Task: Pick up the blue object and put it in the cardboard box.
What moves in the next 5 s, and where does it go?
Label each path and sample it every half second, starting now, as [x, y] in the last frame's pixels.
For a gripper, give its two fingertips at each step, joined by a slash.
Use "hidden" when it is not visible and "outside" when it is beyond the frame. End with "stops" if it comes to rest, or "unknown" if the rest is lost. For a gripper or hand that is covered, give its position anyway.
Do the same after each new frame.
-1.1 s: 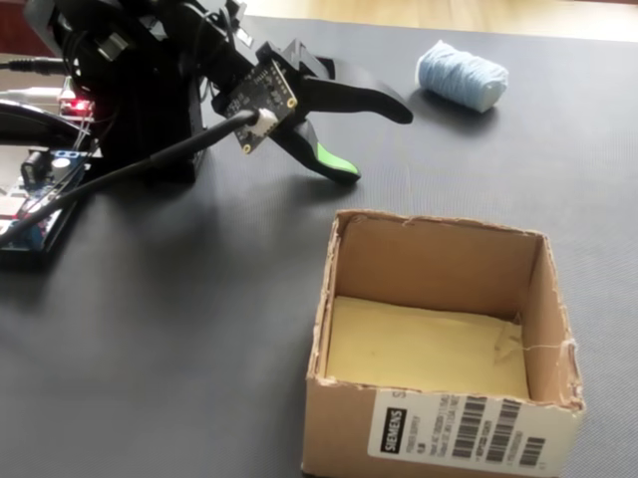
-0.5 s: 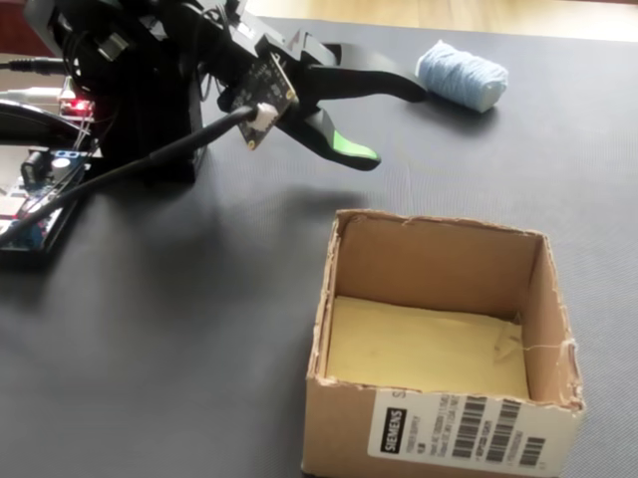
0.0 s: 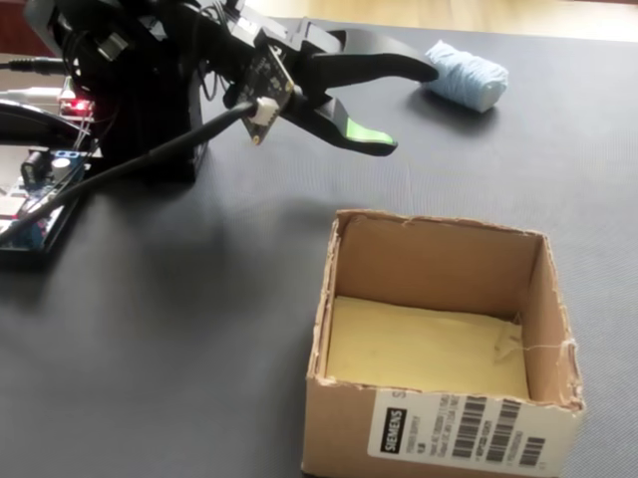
black robot gripper: [395, 147]/[436, 76] [401, 124]/[429, 50] [407, 101]/[422, 25] [413, 78]/[415, 0] [409, 70]/[434, 0] [406, 63]/[453, 0] [403, 56]/[473, 0] [415, 70]/[477, 22] [427, 84]/[480, 44] [439, 99]/[484, 66] [442, 98]/[485, 67]

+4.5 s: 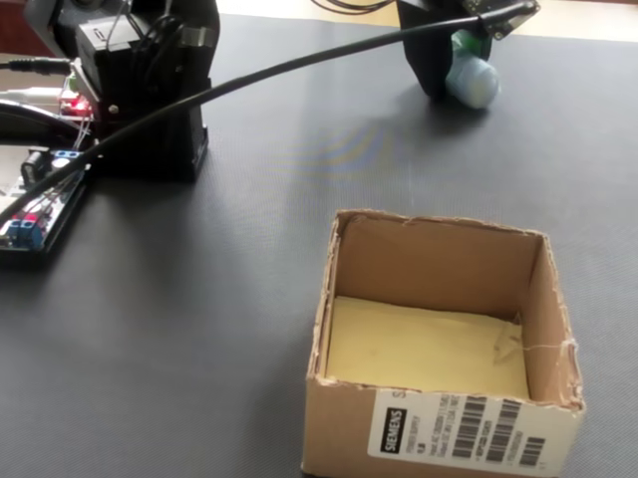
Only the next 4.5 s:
light blue thread spool: [466, 73] [468, 74] [470, 75] [519, 28] [498, 46] [473, 60] [434, 163] [427, 271] [422, 318] [420, 319]
black robot gripper: [439, 99]/[484, 66] [442, 98]/[485, 67] [446, 97]/[485, 68] [497, 51]/[545, 14] [477, 72]/[535, 36] [431, 101]/[506, 59] [415, 202]/[459, 178] [433, 246]/[471, 214] [435, 199]/[474, 146] [431, 117]/[465, 41]

